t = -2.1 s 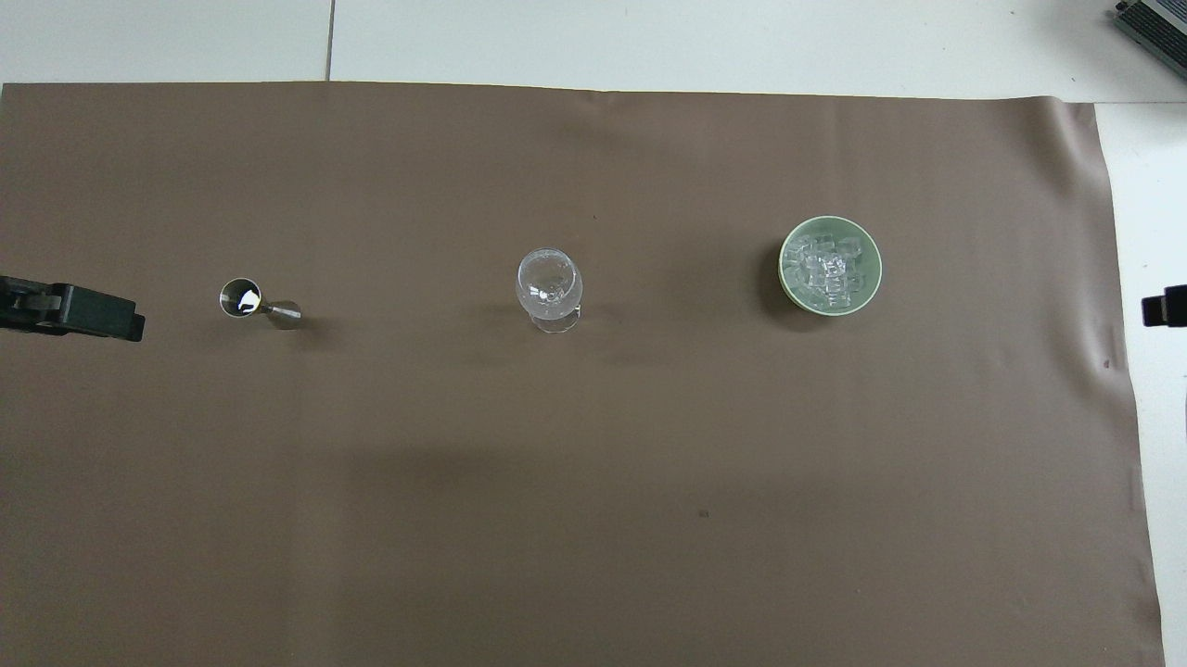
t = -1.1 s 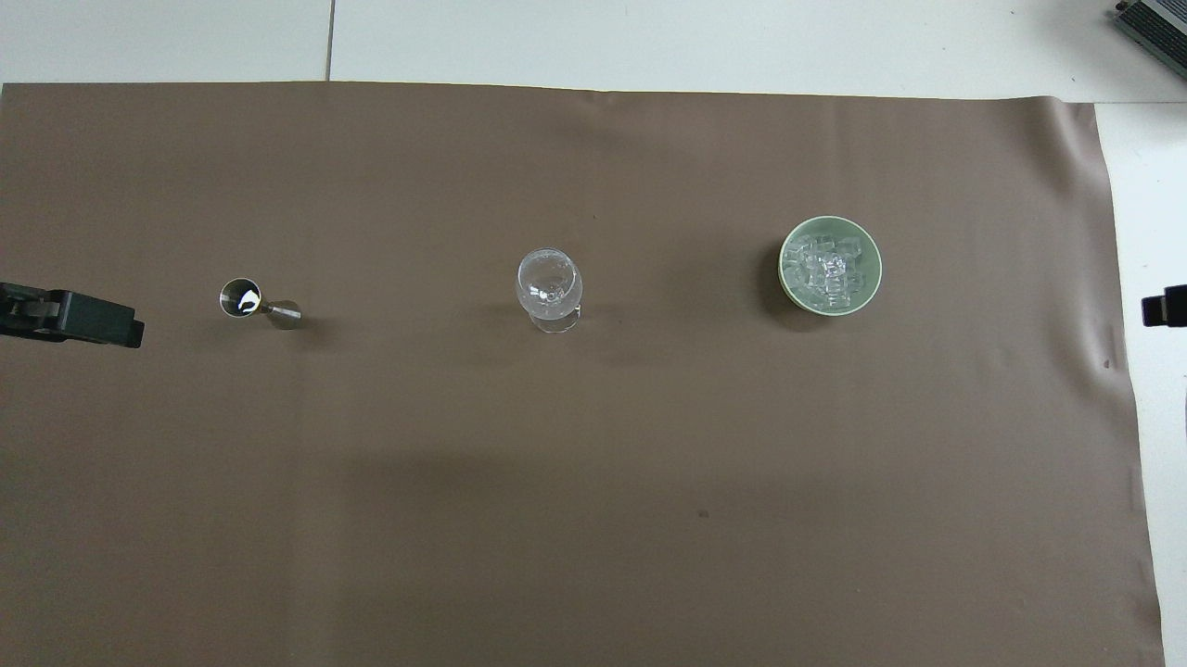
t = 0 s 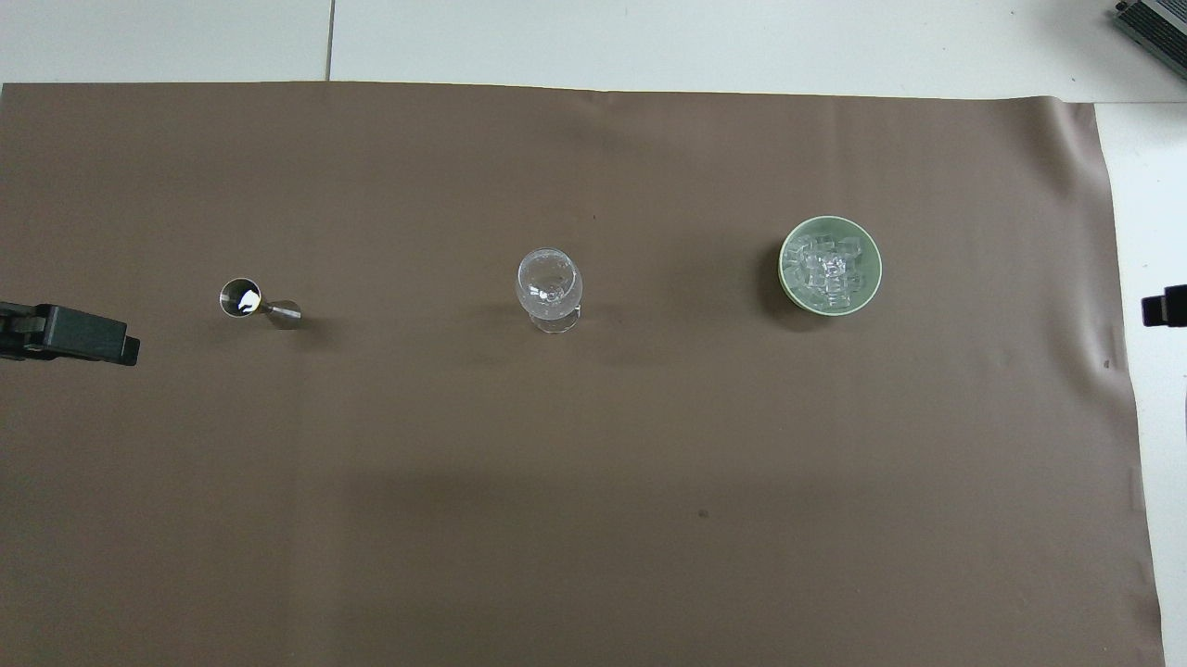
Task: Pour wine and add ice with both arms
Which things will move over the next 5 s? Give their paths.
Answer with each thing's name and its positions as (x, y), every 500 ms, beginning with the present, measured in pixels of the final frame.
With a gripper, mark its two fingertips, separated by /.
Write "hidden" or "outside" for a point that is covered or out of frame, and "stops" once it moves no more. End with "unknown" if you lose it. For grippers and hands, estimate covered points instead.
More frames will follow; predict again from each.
robot's left gripper: (126, 358)/(22, 359) (137, 392)/(35, 417) (134, 379)/(53, 434) (152, 319)/(107, 397) (158, 285)/(136, 369) (161, 273)/(154, 351) (143, 270)/(143, 345) (152, 265)/(159, 335) (170, 269)/(184, 336) (196, 273)/(211, 338) (223, 277)/(239, 341)

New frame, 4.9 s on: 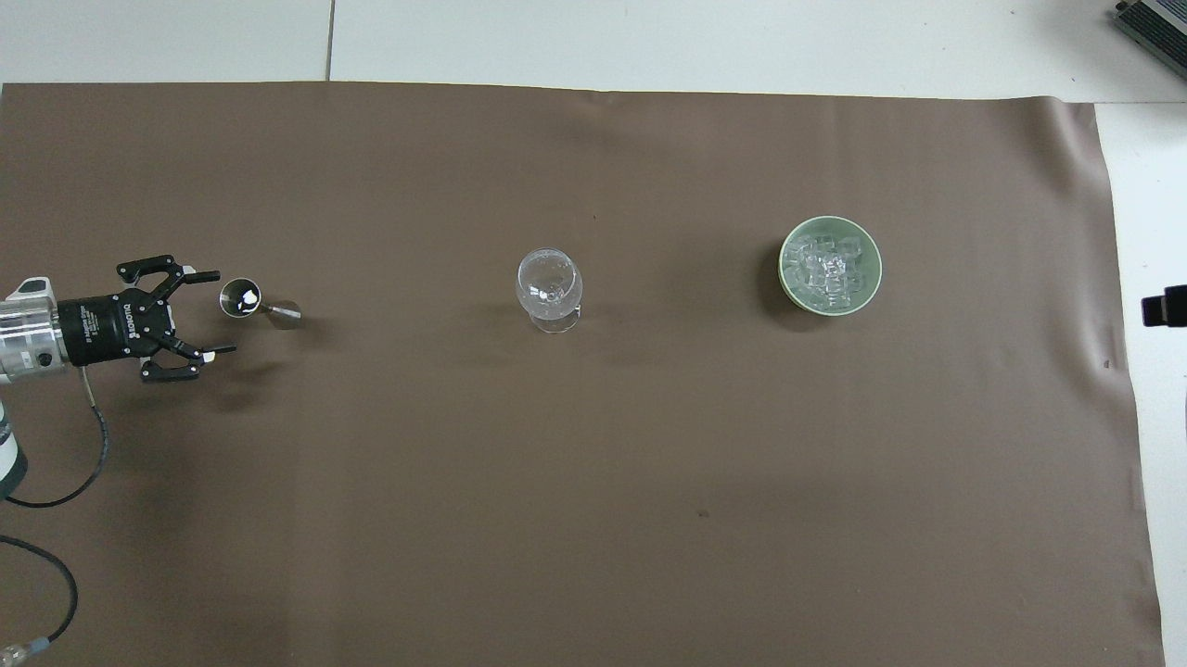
robot's left gripper: (218, 277)/(234, 341) (238, 275)/(255, 338) (252, 275)/(270, 338) (262, 272)/(280, 335) (262, 273)/(280, 336) (267, 279)/(283, 332) (270, 282)/(284, 327) (272, 284)/(284, 323) (274, 286)/(284, 320) stops

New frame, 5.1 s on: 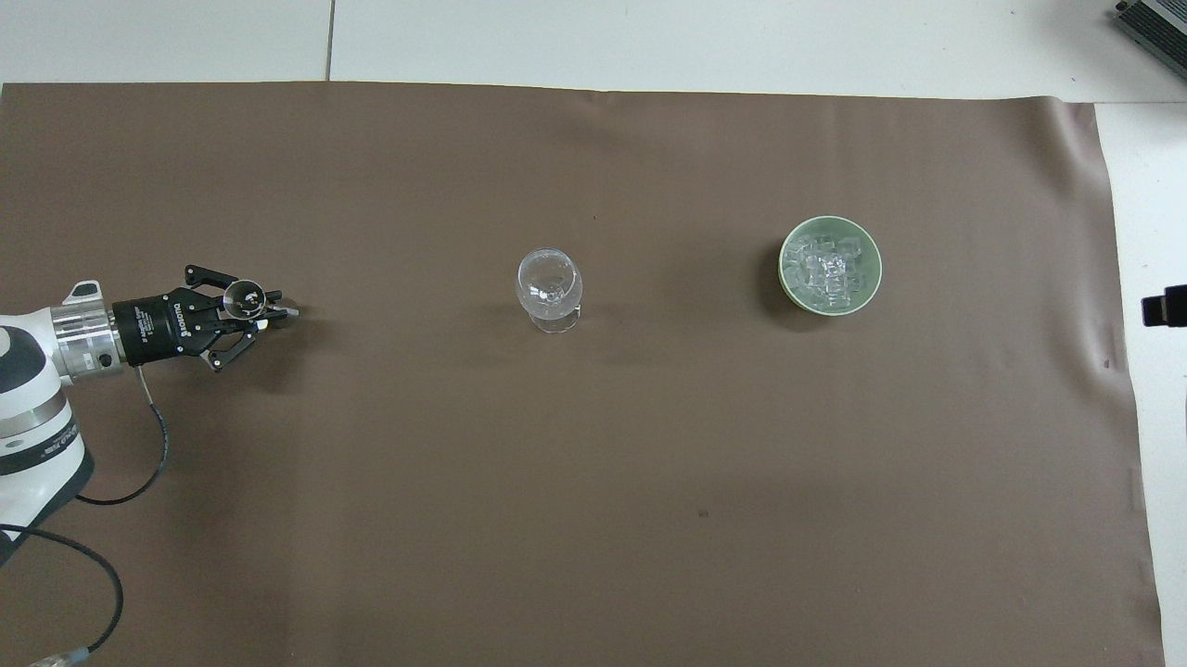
steel jigger: (261, 306) (261, 306) (261, 306) (260, 302) (268, 282) (280, 280) (320, 290) (380, 292) (420, 292) (446, 287) (473, 274)
robot's left gripper: (278, 295)/(283, 310) (278, 295)/(283, 309) (276, 294)/(281, 309) (277, 291)/(282, 306) (289, 272)/(294, 288) (293, 266)/(297, 283) (336, 284)/(338, 303) (391, 286)/(393, 304) (446, 284)/(450, 302) (461, 272)/(465, 289) (479, 266)/(484, 284)

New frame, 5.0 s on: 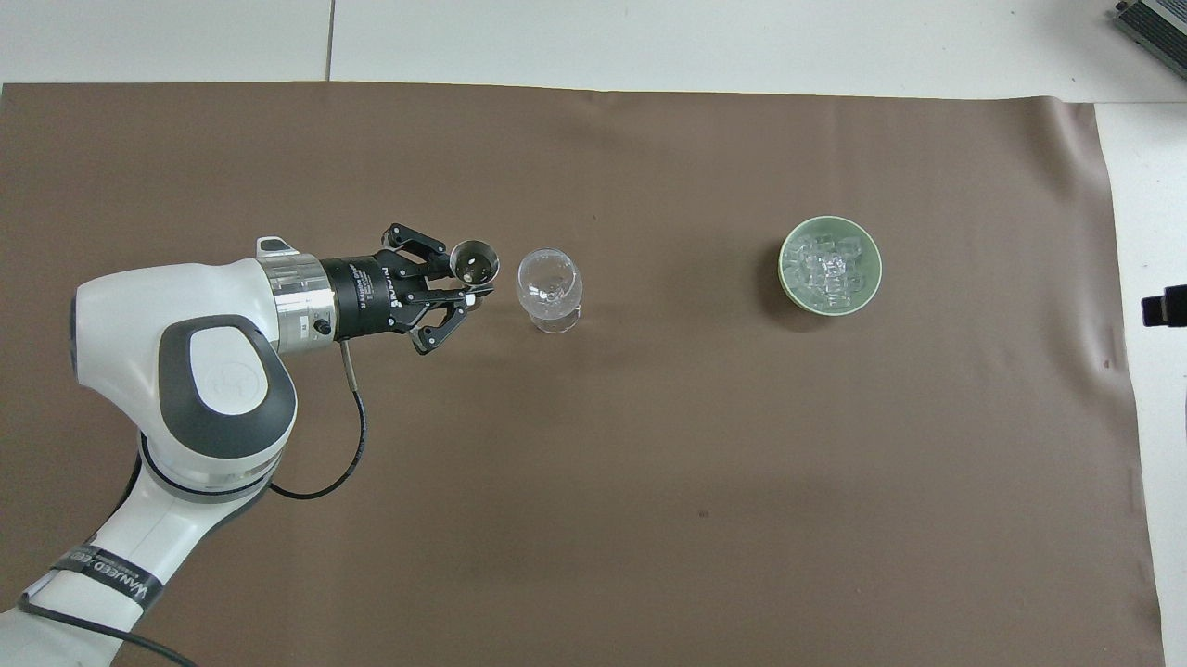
steel jigger: (473, 274) (487, 272) (491, 270) (498, 263) (502, 261) (500, 254) stops
robot's left gripper: (479, 266)/(485, 284) (492, 265)/(498, 283) (497, 256)/(503, 273) (501, 250)/(507, 268) (500, 241)/(506, 258) (499, 234)/(505, 252) stops

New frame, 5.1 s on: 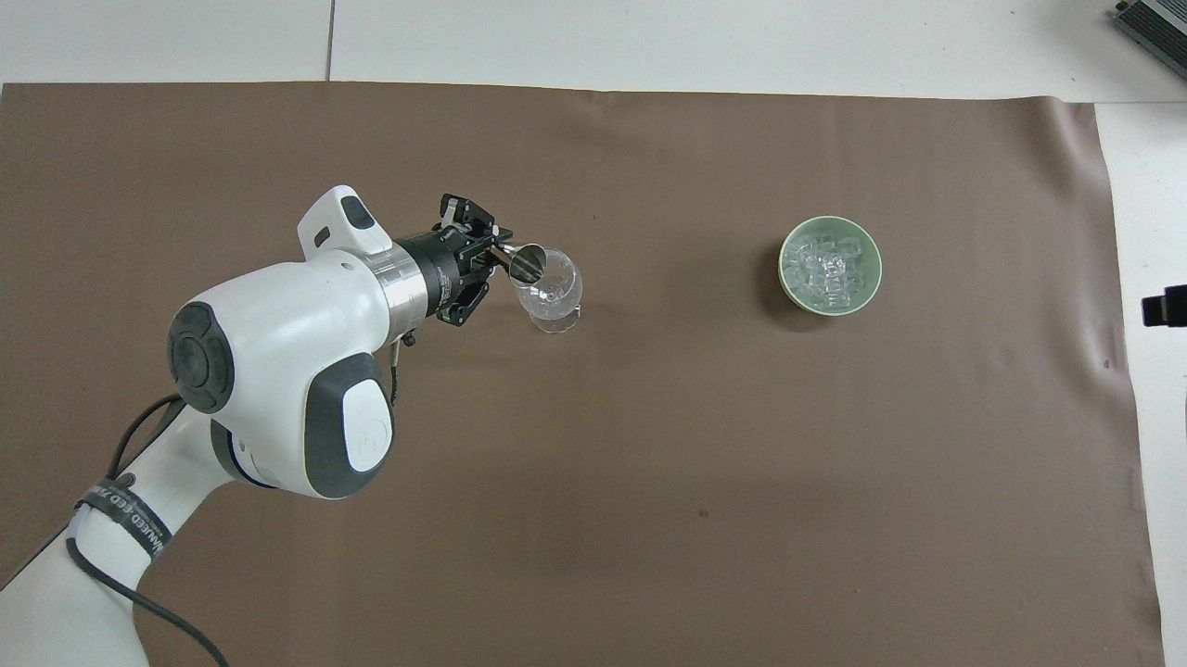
steel jigger: (508, 250) (512, 254) (512, 254) (511, 249) (510, 246) (510, 243) (508, 239) (508, 239) (508, 238) (502, 226) (501, 224)
robot's left gripper: (503, 231)/(502, 249) (505, 233)/(502, 251) (505, 230)/(502, 247) (505, 225)/(501, 242) (506, 223)/(501, 240) (506, 220)/(501, 236) (507, 218)/(502, 234) (508, 218)/(502, 233) (507, 217)/(501, 232) (504, 206)/(497, 222) (502, 205)/(494, 220)

